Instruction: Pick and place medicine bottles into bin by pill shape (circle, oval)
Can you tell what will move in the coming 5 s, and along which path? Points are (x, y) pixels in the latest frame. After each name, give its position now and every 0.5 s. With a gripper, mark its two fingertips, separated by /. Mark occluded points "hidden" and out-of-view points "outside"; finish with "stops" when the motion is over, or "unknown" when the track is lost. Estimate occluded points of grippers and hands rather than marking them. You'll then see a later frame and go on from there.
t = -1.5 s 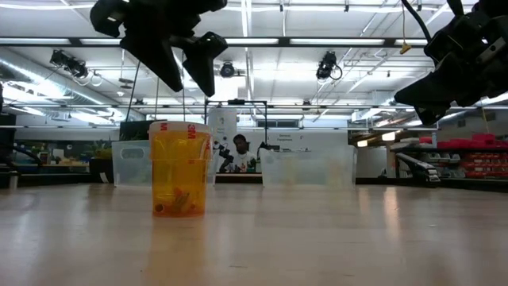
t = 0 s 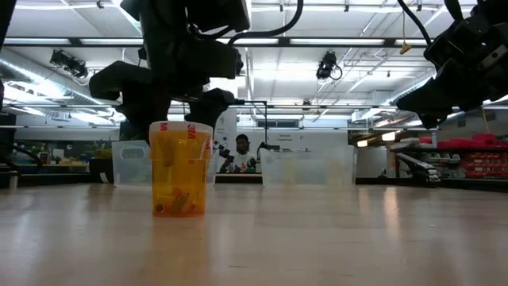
amber pill bottle with white cap: hidden hidden hidden hidden hidden hidden (202, 128) (183, 125) (161, 141) (151, 155) (148, 160)
robot's left gripper: (205, 161)/(169, 166) (201, 162)/(179, 164) (206, 141)/(188, 142) (200, 152)/(181, 154) (200, 153)/(184, 155) (213, 134)/(200, 135) (207, 125)/(198, 125) (183, 121)/(175, 119) (162, 137)/(155, 135) (146, 161)/(138, 161) (148, 161)/(141, 162)

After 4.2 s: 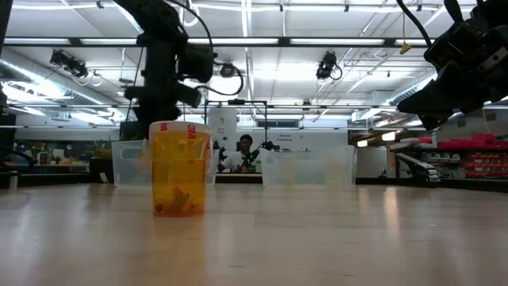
amber pill bottle with white cap: (153, 152) (150, 157) (147, 162) stops
robot's left gripper: (158, 147)/(151, 146) (147, 161)/(141, 161) (148, 161)/(142, 162) (148, 162)/(141, 162) (151, 162)/(142, 162) (156, 162)/(146, 163) (167, 161)/(158, 163) (179, 157)/(167, 161) (202, 128)/(192, 129) (201, 119)/(183, 112) (201, 101)/(172, 91)

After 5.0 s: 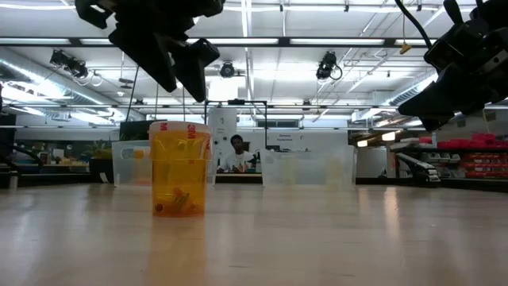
amber pill bottle with 3M tape: (179, 169) (179, 169) (179, 169) (179, 169) (179, 169) (179, 169) (179, 169) (192, 145) (210, 113) (211, 109) (198, 126)
robot's left gripper: (201, 101)/(172, 91) (188, 111)/(149, 91) (201, 111)/(158, 86) (208, 111)/(160, 89) (209, 134)/(140, 127) (214, 153)/(145, 159) (211, 156)/(152, 162) (207, 149)/(165, 153) (228, 103)/(208, 101) (216, 106)/(205, 105) (194, 122)/(188, 121)
robot's right gripper: (401, 110)/(399, 112) (401, 111)/(400, 113) (403, 115)/(401, 116) (403, 115)/(401, 117) (403, 117)/(402, 118) (404, 119)/(403, 120) (404, 119)/(403, 120) stops

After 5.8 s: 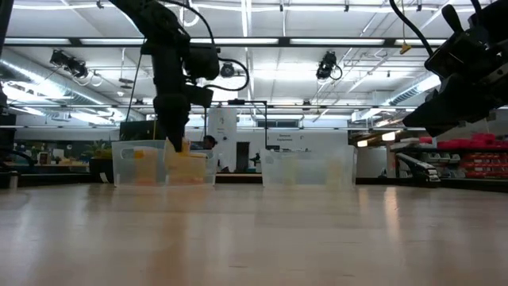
amber pill bottle with 3M tape: (177, 153) (176, 165) stops
robot's left gripper: (180, 150)/(178, 151) (176, 163)/(175, 164) (177, 162)/(176, 164) (186, 142)/(187, 141) (202, 105)/(200, 99) (190, 91)/(188, 85) (176, 82)/(172, 74) (159, 84)/(153, 75) (146, 77)/(143, 70) (142, 98)/(139, 94) (142, 95)/(141, 93)

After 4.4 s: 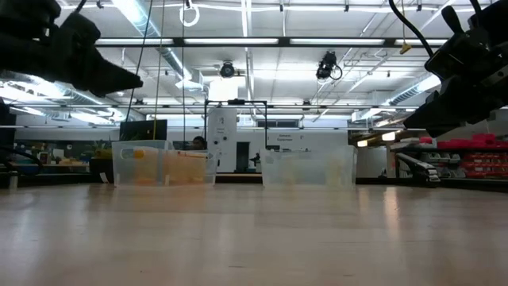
robot's left gripper: (142, 85)/(140, 80) (143, 97)/(141, 95) (141, 93)/(140, 92) (138, 90)/(137, 90) (140, 90)/(139, 90) (136, 89)/(136, 89) (135, 94)/(133, 93) (136, 85)/(136, 84) stops
robot's right gripper: (407, 124)/(405, 126) (407, 124)/(405, 126) (404, 104)/(403, 106) (410, 45)/(408, 48) (412, 38)/(410, 41) (411, 43)/(409, 46) (409, 47)/(408, 50) stops

